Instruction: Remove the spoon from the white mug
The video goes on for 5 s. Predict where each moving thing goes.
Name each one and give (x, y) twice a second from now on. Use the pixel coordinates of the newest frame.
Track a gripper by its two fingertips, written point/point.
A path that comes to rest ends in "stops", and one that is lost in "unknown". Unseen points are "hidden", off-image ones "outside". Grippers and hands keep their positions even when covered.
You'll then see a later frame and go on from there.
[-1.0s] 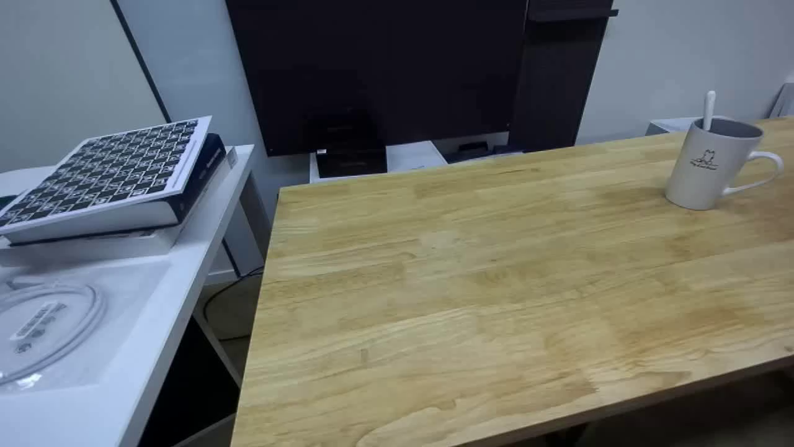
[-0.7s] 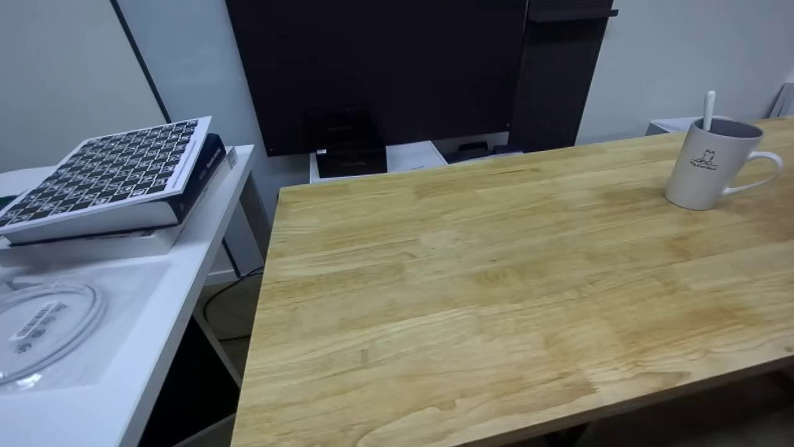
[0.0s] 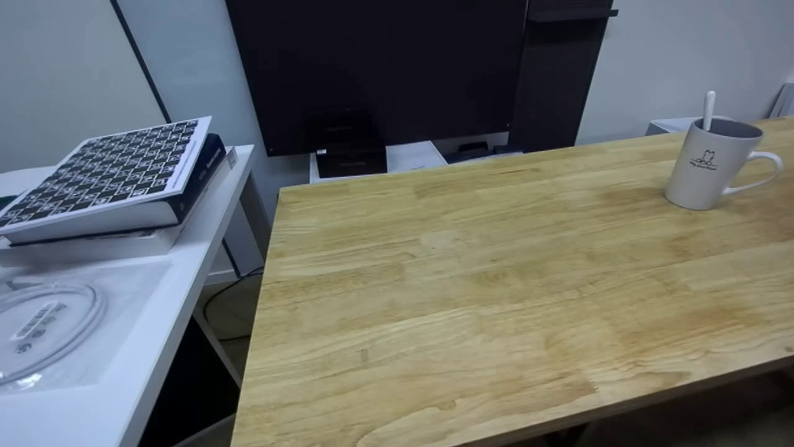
gripper: outside outside outside outside (782, 73)/(760, 65) (744, 93)/(722, 88) (736, 102)/(715, 98) (729, 106)/(707, 103) (721, 106)/(701, 104) (713, 111)/(705, 111) (711, 106)/(707, 106)

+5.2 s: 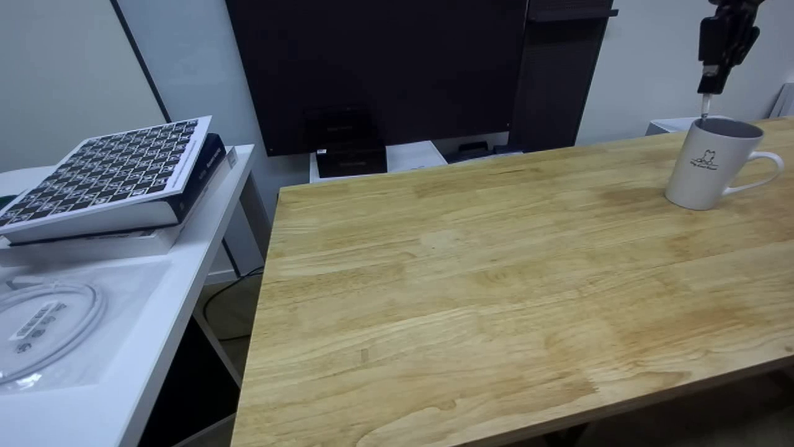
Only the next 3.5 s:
white-handled metal spoon: (702, 125) (719, 75) (744, 19) hidden hidden hidden hidden hidden
gripper: (710, 94)/(706, 93) (726, 39)/(722, 39) outside outside outside outside outside outside

